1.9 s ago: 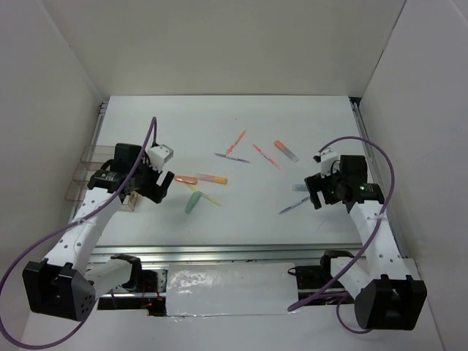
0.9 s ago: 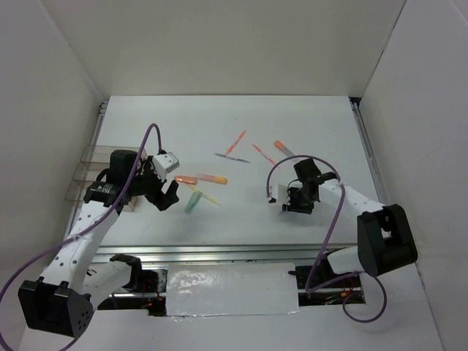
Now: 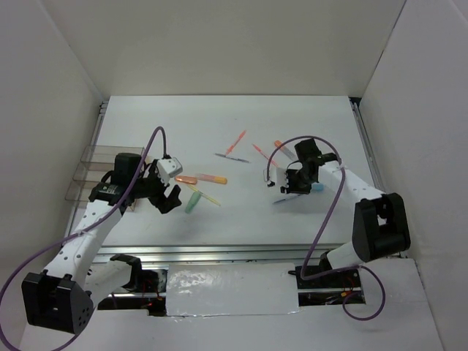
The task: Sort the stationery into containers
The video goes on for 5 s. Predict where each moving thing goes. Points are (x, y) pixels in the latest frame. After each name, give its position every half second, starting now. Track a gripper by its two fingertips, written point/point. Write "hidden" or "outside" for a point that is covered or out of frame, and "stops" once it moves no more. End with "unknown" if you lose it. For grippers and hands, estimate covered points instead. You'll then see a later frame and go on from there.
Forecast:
blue pen: (290, 198) (290, 198) (290, 198) (288, 196) (277, 184) (250, 150) (227, 154) (215, 159) (173, 147) (127, 132) (114, 147)
robot's left gripper: (169, 185)/(181, 202) (170, 188)/(182, 205) (171, 188)/(182, 205) (171, 189)/(182, 206) (172, 184)/(184, 198) (185, 154)/(194, 165) (201, 144)/(204, 150) (207, 140)/(208, 143) (206, 138)/(206, 138) (133, 122)/(133, 122) (125, 148)/(125, 148)
robot's right gripper: (295, 192)/(294, 187) (294, 197)/(291, 182) (292, 203)/(289, 193) (288, 198)/(287, 195) (275, 175)/(275, 175) (249, 141)/(249, 141) (224, 154)/(224, 154) (211, 158)/(211, 158) (207, 158)/(209, 152) (252, 140)/(259, 134) (255, 152)/(262, 146)

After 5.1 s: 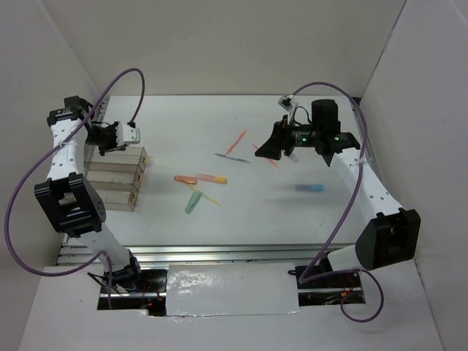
blue pen: (113, 149) hidden (124, 156) (124, 156) hidden hidden (124, 156) stops
thin yellow pen: (203, 194) (203, 194) (203, 194) (203, 194) (203, 194) (203, 194) (204, 191) (172, 141) (132, 146) hidden (123, 160)
robot's left gripper: (126, 148)/(126, 148) (131, 150)/(131, 154) (139, 130)/(140, 138) (209, 176)/(205, 185) (217, 194)/(213, 201) (213, 198)/(211, 202) (222, 193)/(221, 195) (175, 140)/(175, 142) (139, 146)/(139, 148) (133, 153)/(133, 154) (128, 148)/(128, 158)
robot's right gripper: (256, 152)/(262, 146) (256, 155)/(263, 150) (257, 157)/(264, 151) (274, 155)/(281, 152) (286, 157)/(294, 156) (287, 158)/(295, 158) (283, 158)/(289, 156) (272, 150)/(277, 147) (269, 158)/(275, 153) (272, 158)/(277, 154) (272, 162)/(278, 157)

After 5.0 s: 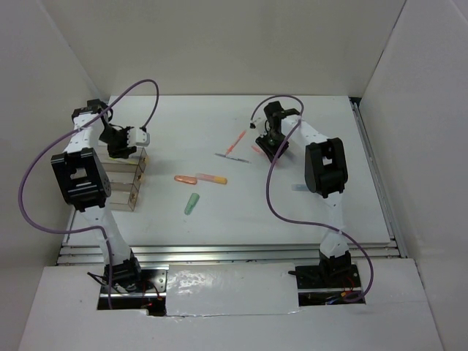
thin pink-orange pen: (265, 156) (266, 154) (242, 153) (215, 174) (213, 178) (170, 162) (131, 153) (124, 157) (116, 158) stops
robot's left gripper: (128, 148)/(128, 158) (128, 134)/(130, 145) (170, 141)/(171, 156) (204, 158)/(200, 172) (211, 172)/(208, 178) (185, 166)/(185, 168) (129, 152)/(128, 153) (120, 152)/(120, 153) (111, 148)/(110, 157) (113, 138)/(113, 151) (117, 120)/(120, 140)
robot's right gripper: (272, 162)/(278, 157) (274, 162)/(275, 161) (255, 162)/(255, 162) (223, 179)/(223, 178) (220, 181)/(220, 181) (226, 167)/(232, 163) (249, 152)/(254, 146) (255, 153)/(259, 147) (254, 153)/(258, 147) (251, 158)/(253, 153) (240, 160)/(242, 154)

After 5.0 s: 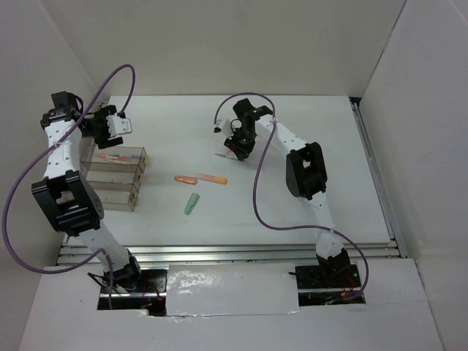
dark gray pen: (233, 158) (229, 161) (217, 170) (206, 178) (195, 174) (134, 147) (116, 151) (117, 156) (117, 156) hidden (117, 156)
robot's left gripper: (117, 120)/(121, 140) (130, 120)/(135, 141) (167, 147)/(168, 166) (203, 165)/(200, 177) (195, 173)/(195, 175) (119, 141)/(119, 143) (113, 149)/(113, 151) (113, 144)/(112, 153) (167, 94)/(173, 108) (217, 118)/(225, 125) (232, 132)/(240, 139)
robot's right gripper: (240, 160)/(242, 155) (242, 162)/(242, 161) (241, 168)/(241, 168) (213, 181)/(213, 181) (211, 183)/(212, 178) (242, 169)/(245, 166) (241, 171)/(245, 169) (241, 170)/(245, 167) (250, 169)/(255, 167) (280, 159)/(289, 158) (285, 162)/(294, 163)

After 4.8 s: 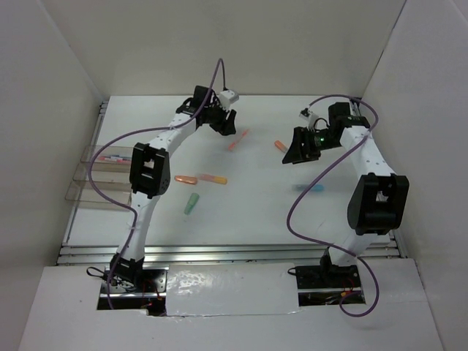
thin orange pen: (238, 140) (238, 140) (231, 137) (208, 124) (142, 139) (121, 152) (114, 157) stops
robot's left gripper: (227, 126)/(235, 132) (231, 137)/(240, 144) (236, 142)/(237, 142) (203, 109)/(204, 110) (115, 122)/(116, 124) (113, 152)/(113, 154) (112, 149)/(111, 157) (148, 133)/(147, 144) (219, 161)/(215, 171) (220, 172)/(216, 182) (221, 175)/(220, 180)
robot's right gripper: (283, 161)/(292, 162) (285, 162)/(294, 163) (285, 162)/(293, 163) (282, 165)/(290, 164) (273, 169)/(281, 166) (270, 169)/(279, 167) (265, 170)/(274, 167) (265, 170)/(274, 167) (288, 168)/(299, 167) (296, 167)/(307, 167) (289, 147)/(305, 147)

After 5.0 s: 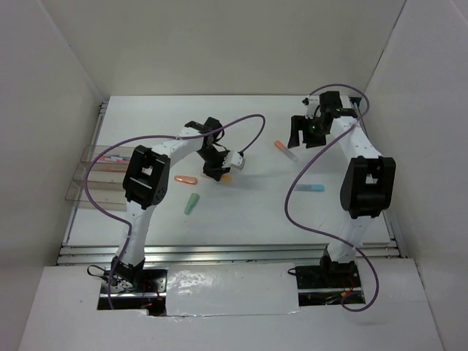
highlighter with yellow-orange cap: (216, 176) (209, 128) (169, 143) (129, 159) (109, 172) (114, 176) (117, 179) (117, 179) hidden hidden (117, 179)
gray highlighter with orange cap: (286, 151) (286, 151) (285, 151) (284, 152) (279, 149) (271, 143) (256, 137) (230, 134) (219, 131) (218, 133) (162, 120)
robot's left gripper: (221, 175)/(220, 180) (214, 125)/(215, 131) (150, 120)/(151, 125) (118, 152)/(118, 158) (110, 171)/(110, 176) (112, 156)/(111, 167) (151, 121)/(162, 134) (191, 108)/(200, 111) (205, 115)/(215, 116) (218, 122)/(220, 122) (167, 111)/(170, 111)
robot's right gripper: (289, 147)/(305, 147) (274, 144)/(290, 141) (280, 154)/(292, 151) (285, 156)/(288, 155) (277, 148)/(281, 148) (267, 150)/(271, 150) (257, 135)/(261, 135) (224, 140)/(228, 140) (215, 132)/(219, 131) (216, 135)/(220, 134) (250, 137)/(261, 131)

